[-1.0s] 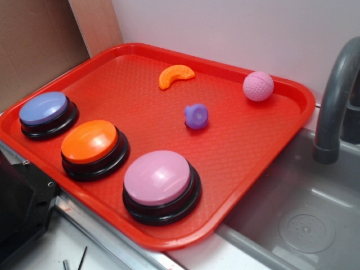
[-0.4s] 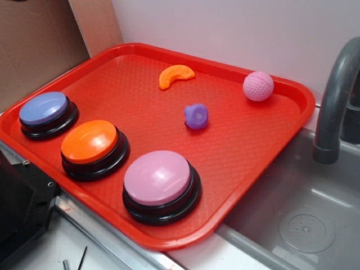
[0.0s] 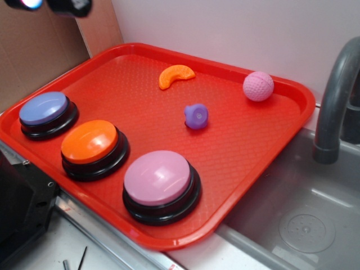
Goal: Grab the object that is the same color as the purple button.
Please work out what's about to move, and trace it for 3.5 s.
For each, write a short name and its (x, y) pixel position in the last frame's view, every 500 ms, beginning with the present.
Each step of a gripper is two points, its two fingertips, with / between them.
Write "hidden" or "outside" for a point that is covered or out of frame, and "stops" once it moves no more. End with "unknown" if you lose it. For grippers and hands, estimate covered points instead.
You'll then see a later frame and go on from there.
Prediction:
purple rubber duck: (196, 116) (196, 116) (196, 116) (196, 116) (196, 116) (192, 110) (173, 83) (134, 29)
robot's right gripper: (31, 14)/(71, 19) (94, 51)/(141, 48) (137, 80)/(184, 81) (159, 107)/(203, 110) (172, 120)/(214, 123) (183, 126)/(211, 129) (165, 99)/(189, 104) (118, 29)/(143, 32)

